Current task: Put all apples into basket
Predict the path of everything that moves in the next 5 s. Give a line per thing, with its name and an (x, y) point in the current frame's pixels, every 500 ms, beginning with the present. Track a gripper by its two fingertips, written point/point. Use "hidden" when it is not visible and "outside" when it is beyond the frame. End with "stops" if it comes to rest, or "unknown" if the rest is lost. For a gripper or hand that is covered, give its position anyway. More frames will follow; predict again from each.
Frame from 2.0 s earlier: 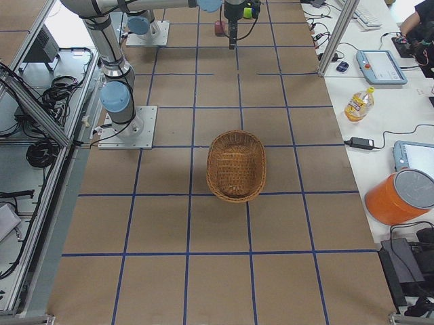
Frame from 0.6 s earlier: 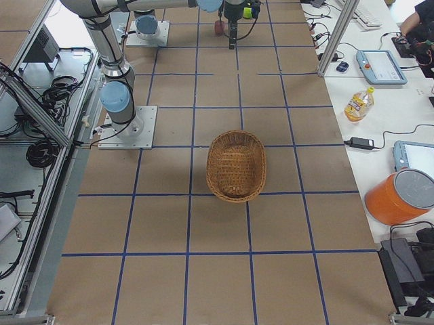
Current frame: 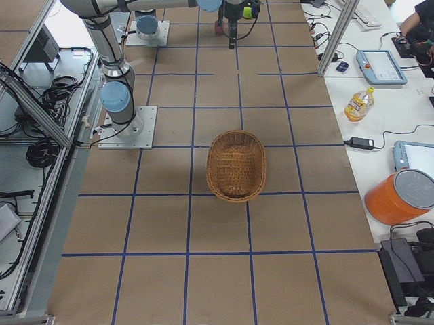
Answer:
red apple: (220, 28) (223, 33) (226, 38) (228, 44) (230, 55) (232, 67) (233, 72) stops
robot's left gripper: (220, 18)/(220, 26) (221, 23)/(221, 31) (224, 27)/(225, 33) (229, 43)/(232, 49) (230, 59)/(234, 65) (233, 62)/(238, 69) (240, 42)/(243, 49) (236, 9)/(238, 17) outside/(231, 5) (230, 0)/(230, 7) (231, 6)/(231, 12)
robot's right gripper: (231, 35)/(232, 49) (231, 35)/(232, 49) (231, 35)/(232, 49) (231, 35)/(232, 49) (231, 35)/(232, 49) (231, 35)/(232, 49) (233, 37)/(233, 50) (239, 46)/(240, 58) (239, 61)/(242, 72) (235, 68)/(238, 79) (230, 69)/(234, 79)

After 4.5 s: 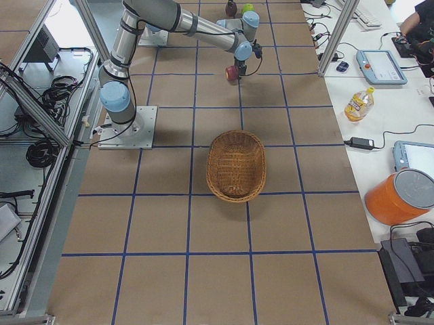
red apple: (232, 72) (232, 72) (232, 72) (237, 89) (243, 114) (249, 138) (246, 158) (243, 179) (240, 184) stops
dark purple-red apple: (231, 9) (231, 8) (231, 7) (235, 20) (239, 38) (243, 55) (243, 61) (243, 67) (243, 68) hidden hidden
robot's left gripper: outside/(230, 7) (231, 6)/(231, 12) (231, 6)/(231, 11) (232, 9)/(234, 14) (241, 32)/(245, 37) (241, 58)/(245, 64) (241, 60)/(246, 67) (250, 31)/(253, 38) (249, 4)/(250, 10) stops
robot's right gripper: (235, 68)/(239, 79) (231, 69)/(234, 79) (229, 69)/(232, 78) (242, 68)/(244, 78) (250, 98)/(251, 111) (243, 148)/(246, 163) (238, 177)/(241, 193) (235, 176)/(238, 195) (240, 161)/(244, 180) (251, 117)/(257, 133) (254, 78)/(252, 91)

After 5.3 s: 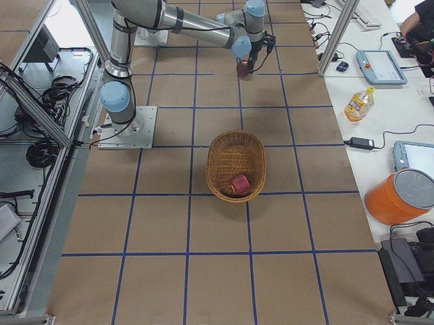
dark purple-red apple: (243, 68) (243, 69) (243, 69) (243, 68) (250, 78) (258, 89) (254, 128) (248, 157) (242, 164) stops
green apple: hidden hidden hidden (248, 11) hidden hidden hidden (239, 68) (242, 69) stops
robot's left gripper: (250, 5)/(249, 11) (249, 9)/(248, 15) (248, 10)/(248, 16) (249, 10)/(250, 15) (247, 19)/(250, 25) (244, 40)/(250, 46) (237, 59)/(243, 66) (238, 64)/(243, 72) (245, 56)/(250, 64) (248, 26)/(252, 33) outside
robot's right gripper: (255, 61)/(251, 74) (250, 56)/(247, 67) (245, 61)/(243, 72) (244, 63)/(242, 74) (248, 62)/(246, 71) (257, 81)/(259, 93) (256, 128)/(260, 142) (244, 155)/(249, 170) (238, 156)/(243, 173) (246, 130)/(251, 146) (254, 85)/(255, 99)

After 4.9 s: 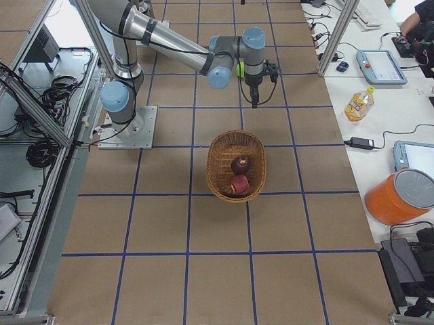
green apple: (243, 70) (243, 70) (243, 70) (243, 70) (243, 70) (243, 70) (245, 67) (245, 76) (244, 103) (242, 131) (241, 148)
robot's left gripper: outside/(243, 5) outside stops
robot's right gripper: (253, 94)/(255, 107) (257, 63)/(256, 76) (252, 58)/(250, 69) (249, 61)/(247, 71) (246, 64)/(245, 75) (245, 66)/(245, 76) (246, 63)/(246, 73) (254, 65)/(253, 76) (255, 95)/(257, 108) (247, 130)/(251, 144) (242, 139)/(246, 154)

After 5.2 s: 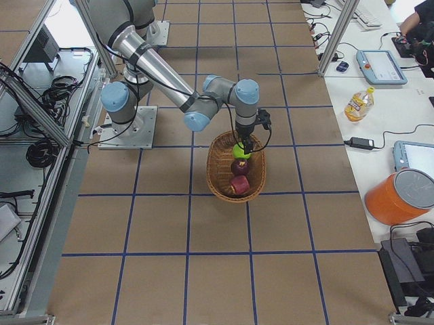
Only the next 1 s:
robot's right gripper: (241, 137)/(247, 153) (240, 115)/(245, 131) (239, 64)/(240, 79)

